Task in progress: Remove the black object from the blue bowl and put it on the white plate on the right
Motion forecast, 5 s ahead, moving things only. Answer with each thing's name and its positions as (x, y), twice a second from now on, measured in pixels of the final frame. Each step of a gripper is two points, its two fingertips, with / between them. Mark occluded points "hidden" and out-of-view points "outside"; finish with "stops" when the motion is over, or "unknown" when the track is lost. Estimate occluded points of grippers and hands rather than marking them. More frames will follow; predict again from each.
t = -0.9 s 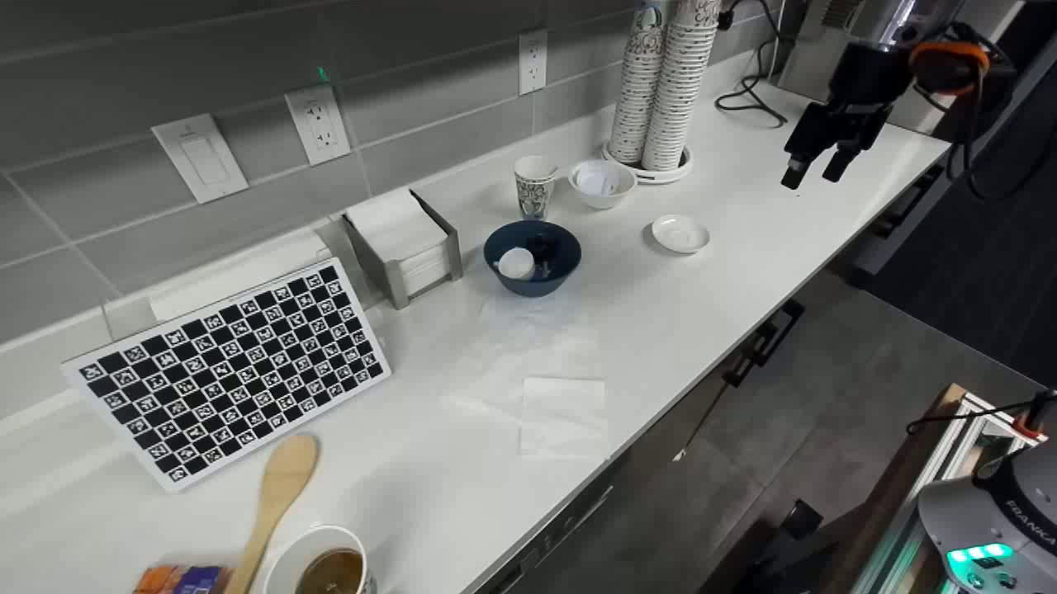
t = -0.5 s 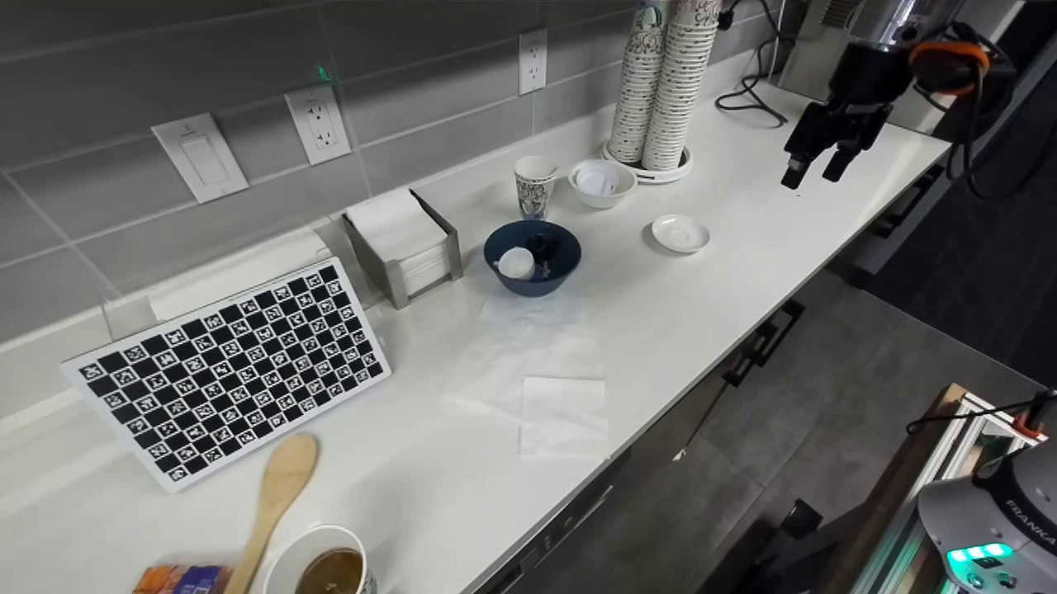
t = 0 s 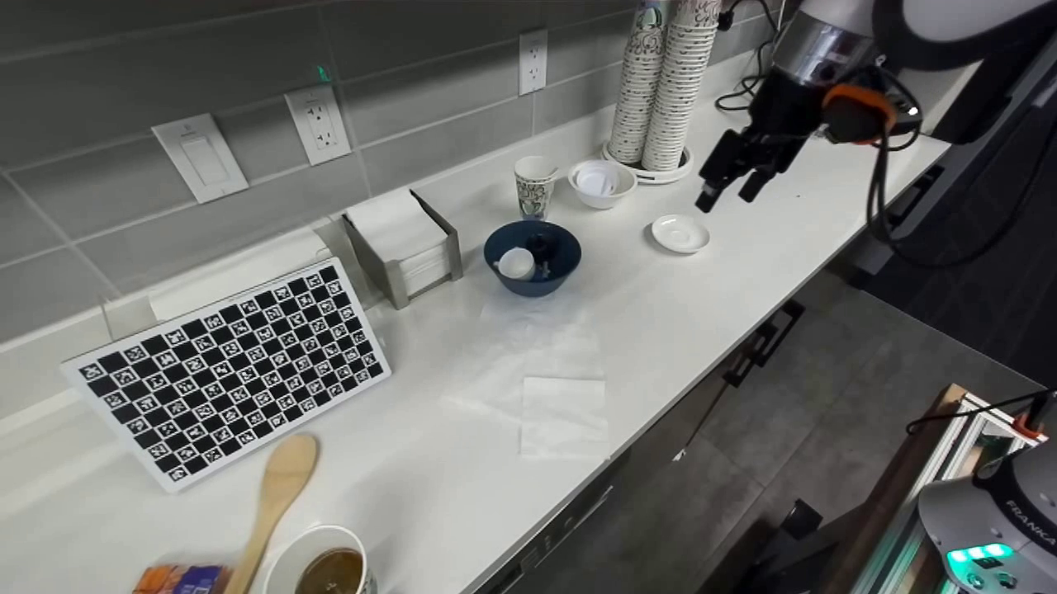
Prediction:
small black object: (542, 248) (542, 248) (542, 248) (542, 248) (542, 248) (542, 248) (555, 231) (581, 201) (681, 192) (693, 209) (687, 225)
gripper: (741, 197)/(701, 207) (633, 224)/(587, 233) (626, 224)/(581, 233) (594, 232)/(550, 239) (567, 240)/(527, 244) (561, 241)/(527, 240) (550, 245)/(536, 245) (572, 208)/(560, 206) (699, 186)/(686, 184) (705, 208)/(693, 206) (697, 226)/(686, 223)

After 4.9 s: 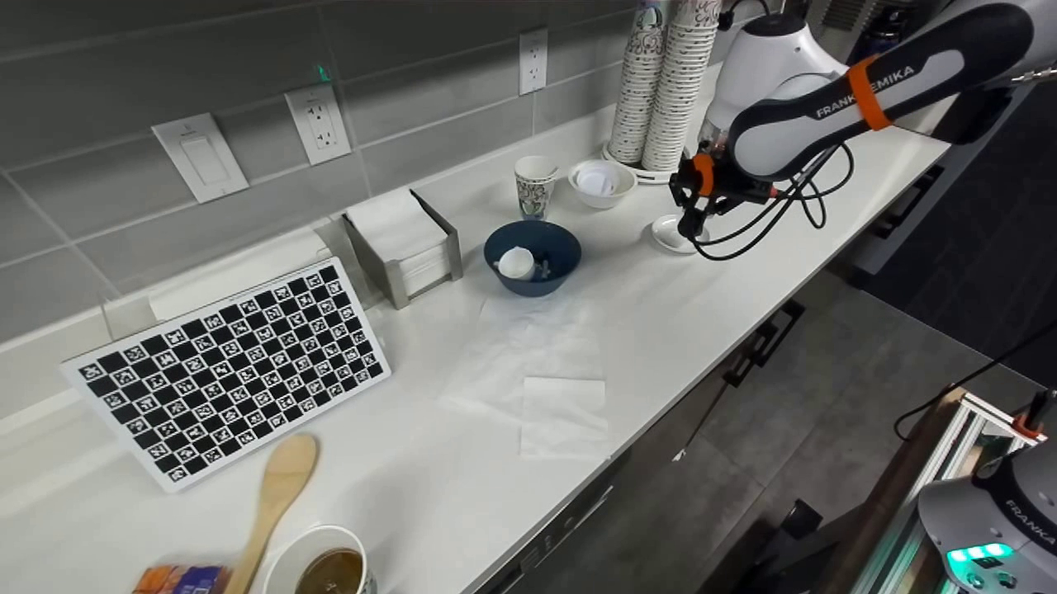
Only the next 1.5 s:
gripper: (699, 223)/(688, 220) (692, 222)/(675, 216) (700, 216)/(660, 204) (748, 231)/(700, 233)

